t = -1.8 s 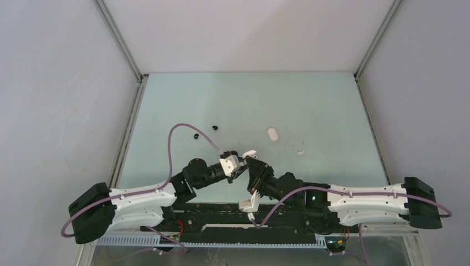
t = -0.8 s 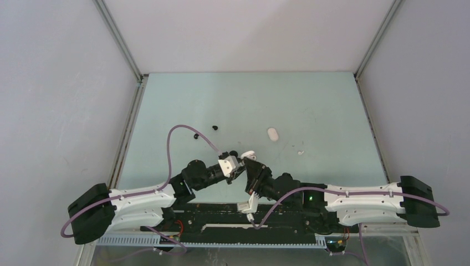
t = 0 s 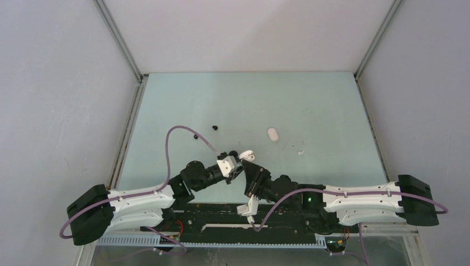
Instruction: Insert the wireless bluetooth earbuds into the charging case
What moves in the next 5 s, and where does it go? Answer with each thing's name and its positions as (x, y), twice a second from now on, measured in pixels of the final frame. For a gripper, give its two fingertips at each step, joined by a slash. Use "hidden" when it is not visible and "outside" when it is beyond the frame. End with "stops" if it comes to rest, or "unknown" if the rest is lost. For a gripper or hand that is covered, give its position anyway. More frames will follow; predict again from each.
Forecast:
robot's left gripper: (248, 160)/(249, 163) (248, 161)/(249, 164) (250, 160)/(252, 163) (252, 162)/(253, 165) (254, 164)/(255, 167) (257, 167)/(259, 170) stops
robot's right gripper: (244, 163)/(242, 162) (247, 161)/(241, 155) (259, 160)/(251, 146) (263, 145)/(264, 128) (271, 158)/(270, 153) (265, 170)/(261, 163) (263, 171)/(259, 164) (261, 171)/(258, 166) stops

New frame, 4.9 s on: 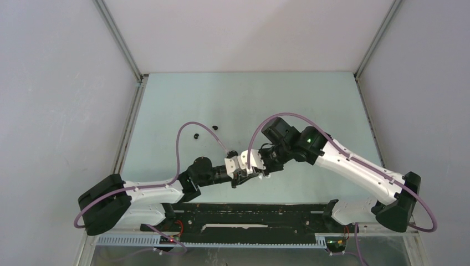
open white charging case: hidden (250, 154) (249, 152) (243, 149) (239, 147) (237, 149) stops
robot's left gripper: (258, 170)/(259, 173) (255, 164)/(257, 167) (250, 158)/(252, 160) (243, 151)/(245, 153) (241, 152)/(243, 154) (240, 153)/(242, 155) (239, 155)/(241, 157) stops
robot's right gripper: (259, 170)/(259, 169) (261, 168)/(260, 165) (288, 193)/(286, 189) (287, 205)/(279, 200) (286, 209)/(279, 206) (283, 209)/(277, 207) (274, 202)/(273, 202) (279, 205)/(273, 203) (282, 209)/(276, 208) (281, 210)/(276, 208) (276, 208)/(274, 207)

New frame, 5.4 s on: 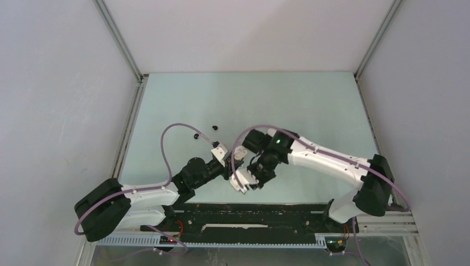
open white charging case: (240, 152) (248, 146) (252, 147) (253, 148) (253, 149) (253, 150) (253, 151) (252, 153) (252, 153) (253, 156) (254, 157)
robot's left gripper: (241, 158)/(243, 160) (253, 151)/(255, 153) (256, 151)/(258, 154) (258, 155)/(259, 158) (258, 155)/(259, 159) (258, 157)/(259, 160) (258, 158)/(259, 161) (256, 160)/(257, 163) stops
robot's right gripper: (257, 186)/(256, 184) (255, 152)/(254, 149) (252, 152)/(252, 150) (246, 146)/(246, 143) (248, 154)/(248, 152) (248, 154)/(248, 151) (248, 155)/(249, 152) (248, 156)/(248, 154) (248, 157)/(248, 154) (249, 160)/(249, 154) (256, 169)/(252, 155)

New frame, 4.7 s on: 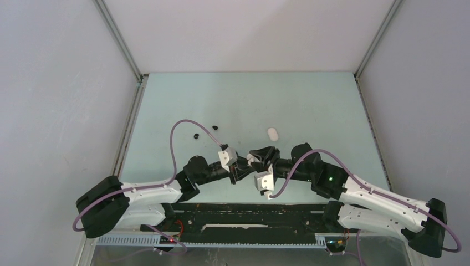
white earbud: hidden hidden (300, 153) (300, 153) (300, 153) (298, 155) (290, 157) stops
robot's right gripper: (250, 163)/(249, 153) (265, 174)/(260, 157) (293, 148)/(297, 138) (303, 146)/(306, 141) (303, 146)/(307, 141) (300, 155)/(303, 149) (294, 157)/(297, 152) (291, 155)/(297, 151) (289, 153)/(296, 150) (290, 155)/(296, 153) (290, 156)/(294, 154)

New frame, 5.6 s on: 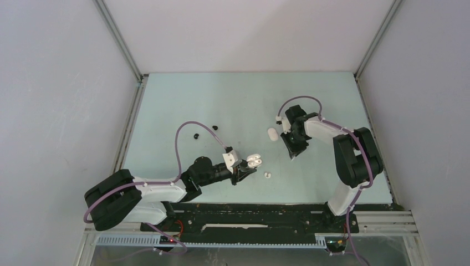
white earbud: (292, 158) (290, 152) (281, 140) (273, 139) (264, 147) (260, 151) (260, 153) (259, 155) stops
robot's right gripper: (292, 156)/(294, 155) (293, 148)/(295, 147) (286, 125)/(288, 122) (265, 149)/(266, 146) (262, 150)/(263, 147) (260, 154)/(261, 151) (260, 155)/(260, 153) (260, 154)/(261, 152) (261, 156)/(261, 154) (261, 158)/(261, 157) (261, 160)/(261, 160)

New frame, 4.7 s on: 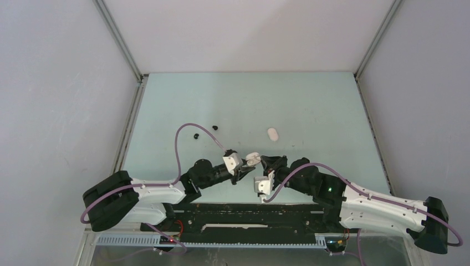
robot's left gripper: (254, 163)/(255, 166) (255, 163)/(257, 166) (256, 163)/(257, 166) (258, 165)/(259, 168) (258, 167)/(259, 170) (258, 167)/(259, 171) (259, 168)/(260, 171) stops
robot's right gripper: (261, 159)/(261, 158) (261, 160)/(261, 160) (267, 157)/(268, 151) (265, 171)/(263, 163) (264, 171)/(261, 165) (265, 169)/(263, 164) (261, 165)/(260, 161) (260, 165)/(259, 161) (260, 170)/(257, 164) (260, 170)/(259, 167) (261, 170)/(260, 168)

